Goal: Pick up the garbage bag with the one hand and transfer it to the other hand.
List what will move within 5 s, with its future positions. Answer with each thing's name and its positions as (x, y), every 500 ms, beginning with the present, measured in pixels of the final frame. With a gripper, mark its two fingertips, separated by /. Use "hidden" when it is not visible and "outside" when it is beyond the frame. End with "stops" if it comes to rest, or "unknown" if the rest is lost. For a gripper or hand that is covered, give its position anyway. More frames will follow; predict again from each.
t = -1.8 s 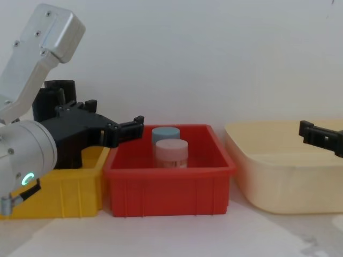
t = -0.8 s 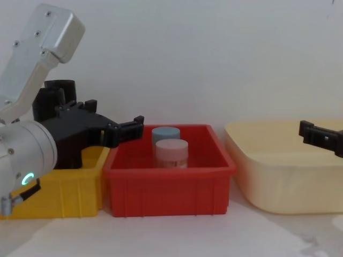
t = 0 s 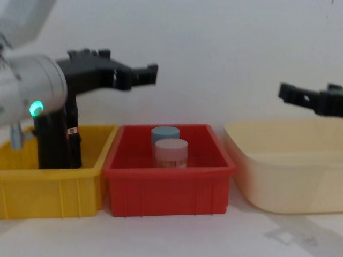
left gripper: (155, 74)/(107, 59) (92, 26)/(43, 13) (12, 46)/(0, 42) (23, 66)/(10, 63) (35, 86)/(20, 85) (41, 95)/(30, 93) (52, 100)/(42, 97) (62, 108)/(53, 104) (70, 116)/(61, 111) (80, 118)/(68, 112) (85, 120)/(73, 113)
right gripper: (285, 95)/(281, 90) (219, 46)/(216, 43) (172, 59)/(169, 57) (164, 73)/(160, 72) (155, 87)/(151, 86) (152, 98)/(147, 97) (150, 105)/(145, 105) (150, 116)/(145, 115) (154, 129)/(149, 127) (155, 139)/(150, 137) (156, 145)/(151, 143)

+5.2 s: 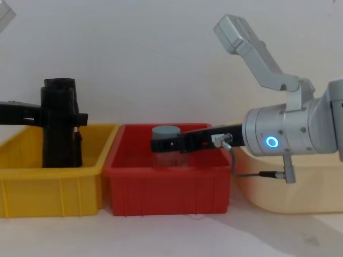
black garbage bag roll: (58, 139) (58, 139) (57, 139) (63, 100) (93, 31) (153, 1) (226, 0) (272, 0) (283, 0) stops
pink-lidded toothpick jar: (172, 168) (170, 167) (170, 167) (175, 121) (205, 53) (268, 20) (342, 36) hidden (336, 153) stops
left gripper: (86, 120)/(74, 114) (82, 119)/(74, 115) (80, 119)/(74, 116) (83, 79)/(78, 77) (110, 3)/(105, 5) outside outside outside outside outside outside
right gripper: (156, 147)/(152, 145) (156, 147)/(153, 144) (155, 146)/(153, 144) (162, 98)/(160, 96) (192, 29)/(190, 28) (256, 0)/(254, 0) (331, 12)/(329, 11) outside outside (321, 16)/(326, 18) (281, 4)/(282, 5)

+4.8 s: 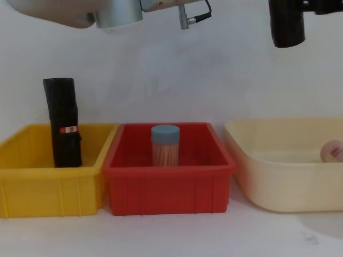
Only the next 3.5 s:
black garbage bag roll: (286, 0) (285, 0) (286, 0) (285, 0) (285, 0) (297, 1) hidden hidden
right gripper: (296, 4)/(300, 6) (259, 5)/(256, 3) (257, 10)/(254, 8) (259, 10)/(256, 7) (262, 10)/(259, 7) (275, 13)/(272, 11) outside outside

